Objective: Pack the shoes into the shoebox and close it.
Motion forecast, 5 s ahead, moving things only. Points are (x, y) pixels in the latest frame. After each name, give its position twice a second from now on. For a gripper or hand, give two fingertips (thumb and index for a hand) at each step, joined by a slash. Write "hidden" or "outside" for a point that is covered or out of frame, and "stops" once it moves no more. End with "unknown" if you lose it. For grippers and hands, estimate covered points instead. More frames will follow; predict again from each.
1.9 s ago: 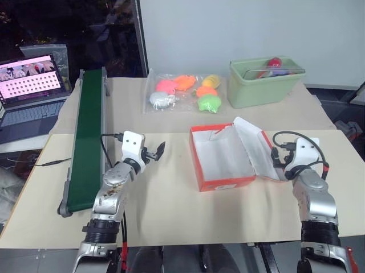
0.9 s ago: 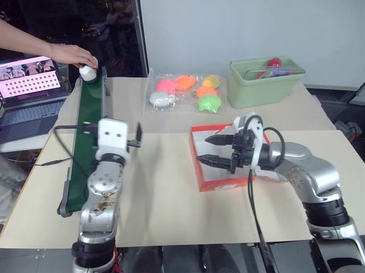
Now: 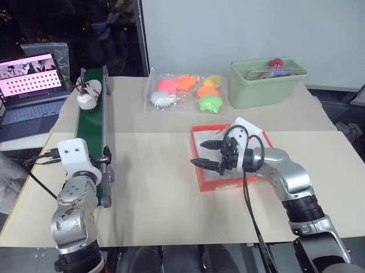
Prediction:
white sneaker with brown laces: (89, 95) (87, 113) (86, 134) (89, 144) (125, 115) (167, 109) (183, 109) (181, 107) (178, 105) (189, 95) (215, 95)
left gripper: (69, 148)/(107, 146) (68, 148)/(104, 146) (66, 152)/(102, 151) (76, 153)/(95, 154) (111, 132)/(127, 133) (151, 124)/(167, 127) (167, 121)/(183, 125) (165, 119)/(182, 123) (162, 117)/(180, 121) (170, 119)/(191, 129) (181, 133)/(200, 150)
right gripper: (190, 160)/(200, 144) (192, 162)/(202, 146) (193, 158)/(203, 143) (193, 155)/(204, 140) (194, 126)/(200, 124) (188, 120)/(193, 127) (183, 117)/(189, 128) (179, 111)/(185, 121) (177, 110)/(183, 117) (190, 100)/(196, 105) (217, 97)/(222, 102)

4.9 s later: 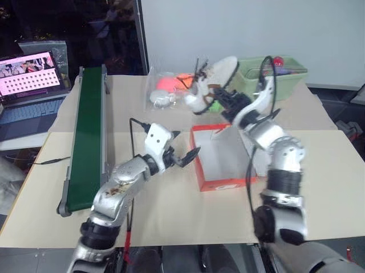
white sneaker with brown laces: (212, 85) (229, 134) (231, 147) (234, 151) stops
white sneaker with brown laces: hidden hidden hidden hidden (89, 61) (90, 69) (89, 84) (87, 101) (86, 119) (88, 138) (93, 140)
red shoebox with hinged lid: (233, 155) (233, 155) (238, 153) (240, 149) stops
left gripper: (181, 131)/(201, 147) (184, 141)/(198, 164) (188, 147)/(200, 171) (188, 149)/(202, 173) (130, 129)/(157, 137) (87, 129)/(121, 129) (71, 138)/(107, 136) (69, 138)/(105, 136) (68, 136)/(105, 133) (71, 143)/(106, 142) (82, 147)/(99, 147)
right gripper: (214, 88)/(219, 94) (230, 133)/(235, 136) (230, 148)/(235, 150) (229, 152)/(237, 145) (199, 130)/(209, 117) (180, 147)/(190, 128) (174, 168)/(182, 147) (173, 173)/(180, 151) (173, 176)/(180, 154) (172, 176)/(180, 154) (173, 173)/(182, 152)
human hand: outside outside outside outside (83, 61)/(96, 67) (42, 87)/(51, 85) outside outside outside outside outside

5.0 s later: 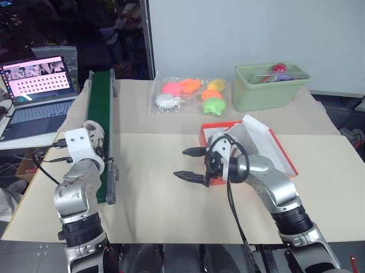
white sneaker with brown laces: (93, 140) (147, 123) (176, 115) (183, 112) (184, 110) (183, 109) (180, 105) (203, 91) (231, 94) (223, 142) (218, 151)
left gripper: (82, 147)/(99, 147) (134, 130)/(150, 132) (162, 122)/(178, 126) (168, 119)/(184, 123) (168, 117)/(184, 120) (168, 116)/(183, 119) (165, 113)/(179, 115) (173, 123)/(186, 128) (180, 144)/(190, 155) (183, 150)/(192, 162) (183, 152)/(192, 164)
right gripper: (173, 173)/(182, 152) (173, 151)/(179, 147) (181, 120)/(186, 128) (183, 111)/(189, 121) (182, 115)/(187, 124) (181, 114)/(187, 122) (179, 111)/(184, 118) (201, 97)/(206, 103) (231, 97)/(236, 100) (225, 138)/(229, 140) (219, 148)/(224, 149)

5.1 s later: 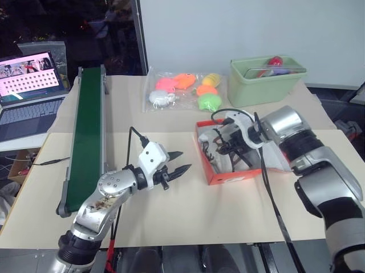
white sneaker with brown laces: (237, 152) (236, 151) (236, 150) (236, 153) (234, 155) (232, 155) (235, 153) (244, 154) (235, 153) (236, 153) (226, 144)
white sneaker with brown laces: (217, 152) (216, 152) (217, 144) (218, 155) (216, 158) (213, 158) (217, 156) (226, 158) (217, 156) (218, 156) (210, 149)
red shoebox with hinged lid: (240, 149) (234, 150) (237, 148) (233, 148) (231, 151) (229, 151) (231, 148) (241, 150) (231, 148) (232, 148) (225, 137)
left gripper: (183, 152)/(192, 164) (184, 152)/(192, 164) (184, 152)/(193, 164) (187, 150)/(196, 162) (188, 150)/(196, 163) (189, 149)/(197, 162) (190, 148)/(198, 161) (189, 150)/(197, 163) (188, 150)/(196, 162) stops
right gripper: (217, 150)/(222, 151) (217, 150)/(222, 151) (219, 140)/(224, 143) (217, 153)/(222, 154) (215, 156)/(220, 156) (210, 158)/(215, 157) (221, 141)/(225, 137) (263, 125)/(267, 123) (295, 165)/(298, 165) (263, 164)/(266, 163) (253, 145)/(257, 143)

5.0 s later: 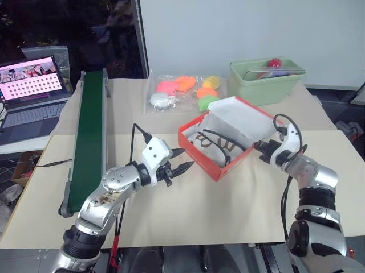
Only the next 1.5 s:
white sneaker with brown laces: (226, 144) (213, 138) hidden hidden
white sneaker with brown laces: (210, 149) (200, 144) hidden hidden
red shoebox with hinged lid: (225, 137) (211, 124) (200, 133) (200, 137)
right gripper: (253, 145)/(257, 143) (244, 130)/(248, 129) (229, 122)/(233, 121) (200, 135)/(204, 133)

